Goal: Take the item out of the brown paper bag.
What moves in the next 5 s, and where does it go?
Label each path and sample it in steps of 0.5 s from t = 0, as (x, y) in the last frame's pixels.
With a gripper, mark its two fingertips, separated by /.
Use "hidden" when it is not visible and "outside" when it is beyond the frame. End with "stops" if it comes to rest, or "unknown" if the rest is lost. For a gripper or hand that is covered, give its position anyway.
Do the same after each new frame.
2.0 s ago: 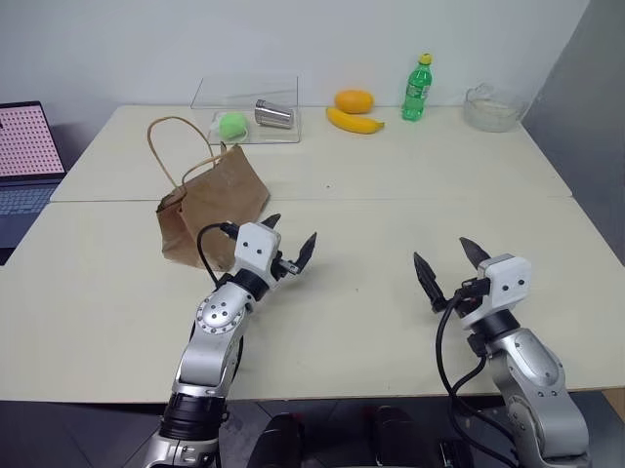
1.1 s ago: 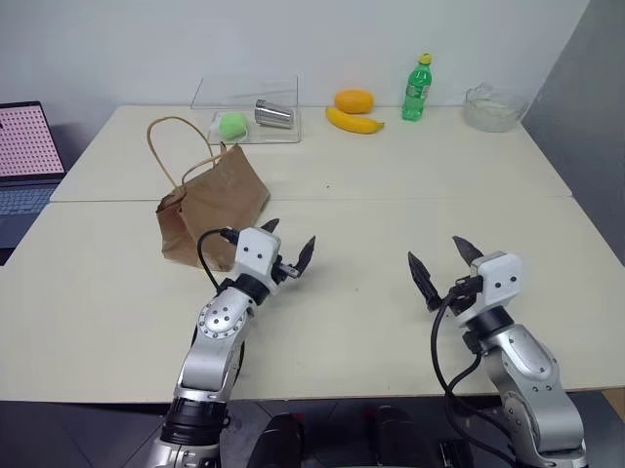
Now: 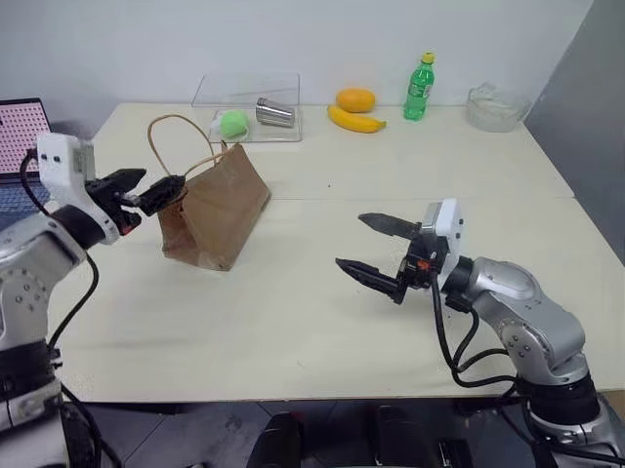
brown paper bag: (211, 205) (211, 205) (211, 205) (209, 205) (207, 205) (205, 205) (204, 191) (286, 174) (313, 175) (312, 180) (316, 187)
left gripper: (146, 171)/(186, 178) (158, 168)/(193, 177) (157, 169)/(191, 176) (167, 139)/(199, 149) (171, 126)/(198, 136) (188, 137)/(193, 140) (210, 90)/(215, 95) (300, 61)/(305, 67) (326, 75)/(331, 81) (331, 82)/(337, 89) (334, 91)/(339, 97)
right gripper: (358, 216)/(335, 258) (353, 218)/(333, 265) (352, 217)/(332, 266) (347, 205)/(328, 258) (344, 197)/(327, 254) (346, 202)/(329, 258) (353, 210)/(335, 264) (378, 214)/(351, 264) (434, 193)/(391, 231) (432, 193)/(389, 230) (428, 194)/(385, 232)

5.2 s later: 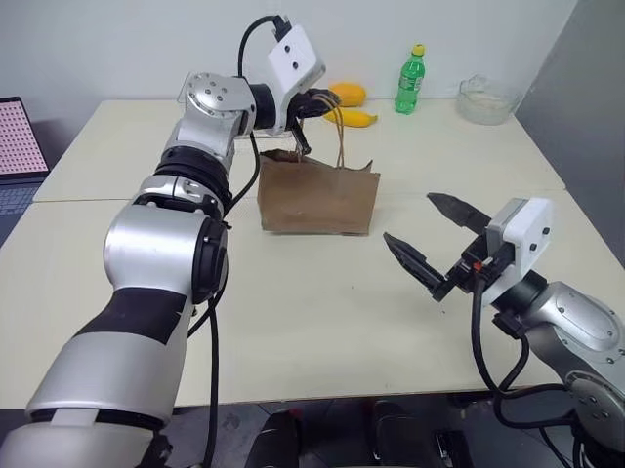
brown paper bag: (317, 189) (314, 192) (311, 192) (306, 192) (311, 192) (308, 226) (309, 251) (314, 259) (314, 259) (315, 256) (317, 245)
left gripper: (335, 95)/(340, 100) (313, 108)/(323, 133) (273, 128)/(291, 169) (244, 192)/(277, 225) (234, 212)/(279, 240) (240, 241)/(281, 275) (253, 260)/(281, 304) (278, 267)/(284, 321) (319, 284)/(314, 328) (346, 277)/(344, 296) (356, 239)/(350, 245)
right gripper: (427, 194)/(384, 232) (419, 198)/(378, 237) (403, 195)/(369, 232) (381, 157)/(366, 175) (352, 132)/(348, 137) (347, 195)/(344, 200) (348, 248)/(346, 262) (361, 282)/(356, 314) (377, 304)/(364, 340) (372, 321)/(361, 358) (333, 319)/(323, 356)

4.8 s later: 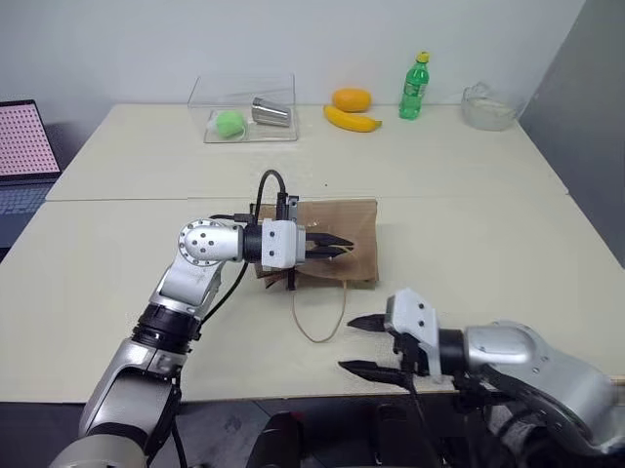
brown paper bag: (316, 246) (318, 243) (321, 236) (328, 228) (340, 195) (334, 214) (331, 225) (331, 225) (332, 226) (337, 225) (351, 218)
left gripper: (353, 244)/(348, 251) (359, 231)/(353, 238) (368, 214)/(361, 220) (360, 158)/(357, 163) (359, 98)/(356, 105) (368, 125)/(366, 132) (375, 143)/(373, 149) (375, 145)/(374, 151) (374, 138)/(372, 144) (369, 137)/(367, 143) (370, 125)/(368, 131)
right gripper: (347, 324)/(338, 363) (313, 313)/(302, 345) (317, 321)/(315, 326) (322, 319)/(320, 323) (327, 324)/(325, 328) (380, 251)/(362, 279) (408, 187)/(380, 228) (374, 186)/(363, 212) (359, 200)/(357, 209) (346, 261)/(345, 265) (345, 303)/(344, 307)

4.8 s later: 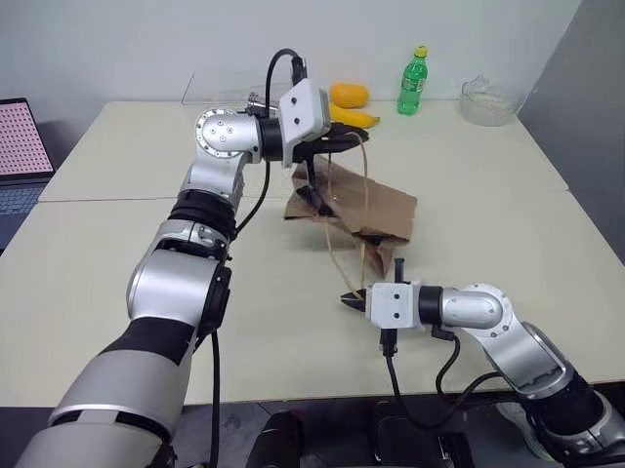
brown paper bag: (353, 214) (347, 224) (346, 223) (350, 222) (348, 237) (348, 236) (348, 236) (349, 234) (350, 235) (349, 229) (349, 237)
left gripper: (369, 133)/(367, 138) (371, 112)/(369, 119) (376, 113)/(374, 120) (386, 137)/(385, 144) (393, 145)/(392, 151) (397, 146)/(396, 152) (400, 146)/(399, 153) stops
right gripper: (342, 295)/(341, 299) (350, 314)/(348, 318) (361, 306)/(354, 327) (385, 261)/(369, 308) (387, 223)/(371, 269) (366, 220)/(354, 265) (344, 216)/(337, 261) (342, 214)/(327, 263) (341, 215)/(327, 259) (342, 216)/(334, 254) (346, 218)/(339, 254)

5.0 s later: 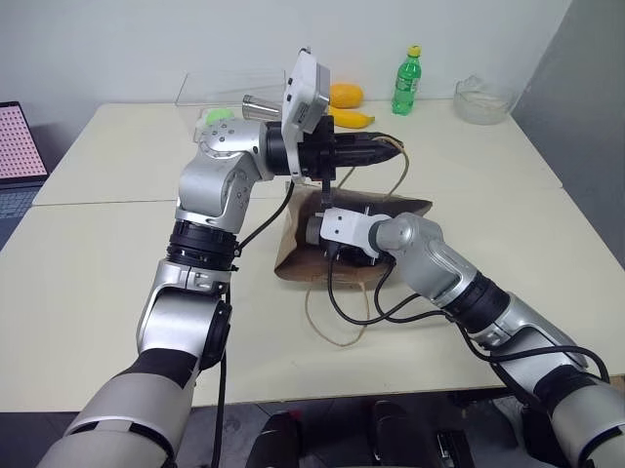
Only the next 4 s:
brown paper bag: (349, 237) (357, 238) (357, 249) (355, 247) (351, 241) (350, 239) (345, 235) (348, 230) (348, 228)
red ketchup bottle: (350, 234) (349, 234) (354, 250) (377, 197) (403, 126) (481, 133) (481, 213) (484, 216) (485, 216)
left gripper: (403, 142)/(401, 149) (396, 142)/(395, 148) (388, 137)/(387, 143) (384, 137)/(382, 144) (381, 138)/(379, 145) (383, 140)/(382, 145) (386, 141)/(385, 147) (363, 133)/(367, 148) (325, 119)/(338, 157)
right gripper: (346, 218)/(339, 254) (350, 217)/(345, 254) (353, 232)/(349, 271) (382, 181)/(367, 227) (418, 113)/(388, 168) (490, 124)/(461, 171) (485, 216)/(472, 254) (462, 222)/(428, 260) (442, 216)/(402, 252)

